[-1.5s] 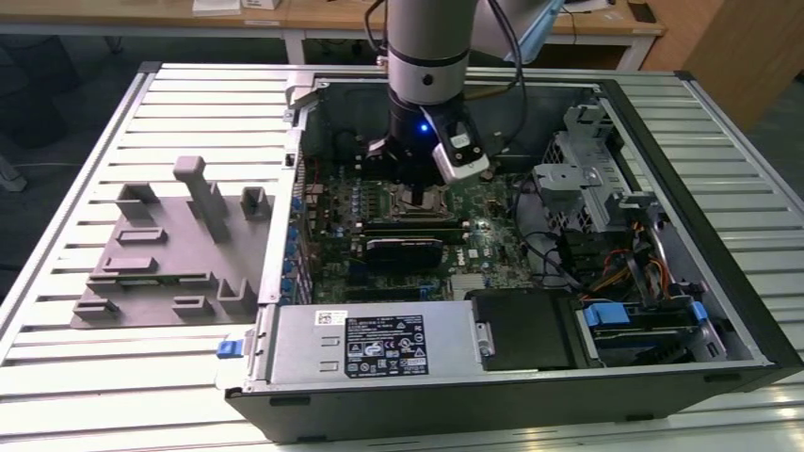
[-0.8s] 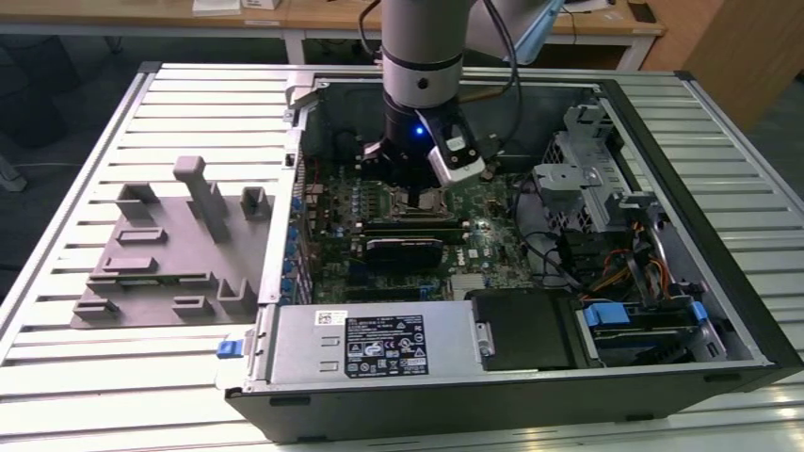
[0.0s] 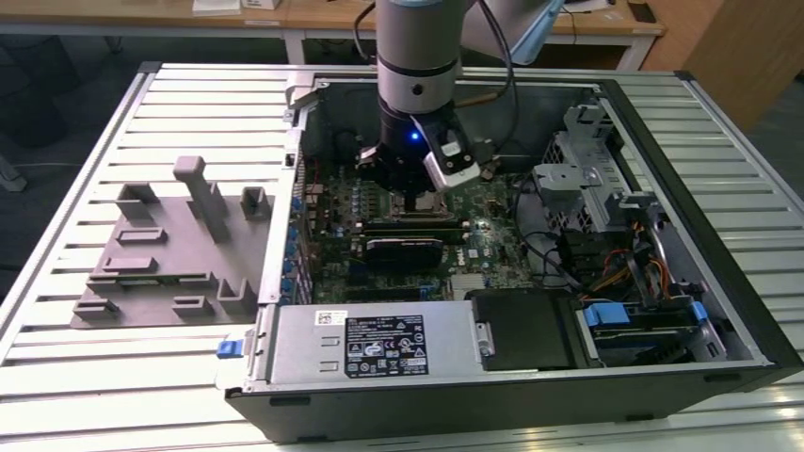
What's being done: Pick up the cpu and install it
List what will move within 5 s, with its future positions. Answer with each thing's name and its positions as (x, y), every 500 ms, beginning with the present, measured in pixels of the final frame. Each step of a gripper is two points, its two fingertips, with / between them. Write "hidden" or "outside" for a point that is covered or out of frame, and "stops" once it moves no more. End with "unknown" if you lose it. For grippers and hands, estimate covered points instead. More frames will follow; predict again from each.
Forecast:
gripper: (410, 207)/(409, 207) (408, 209)/(408, 209) (408, 209)/(408, 209) (406, 209)/(406, 209) (404, 210)/(404, 210) (402, 211)/(402, 211) (402, 211)/(401, 211) (401, 212)/(400, 212) (400, 213)/(399, 213) stops

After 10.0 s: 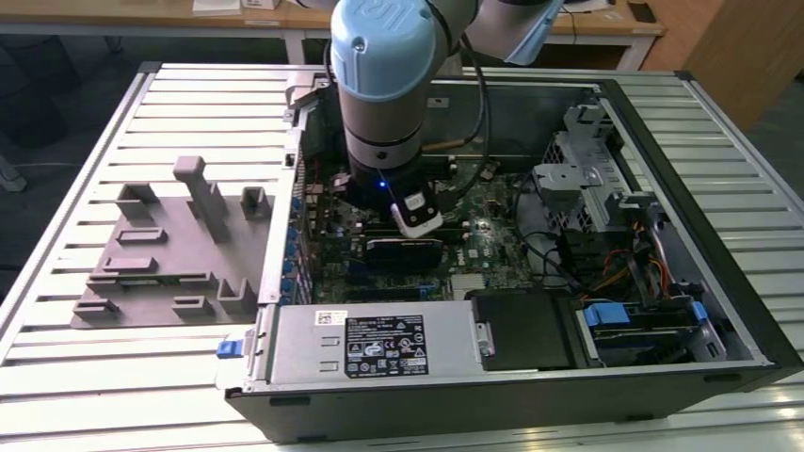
gripper: (385, 217)/(385, 217) (385, 217)/(385, 217) (385, 217)/(385, 217) (385, 212)/(385, 212) (386, 205)/(385, 205) (386, 197)/(385, 197) (386, 191)/(386, 191) (387, 194)/(386, 194) (393, 195)/(393, 195) (401, 193)/(401, 193) (406, 190)/(406, 190)

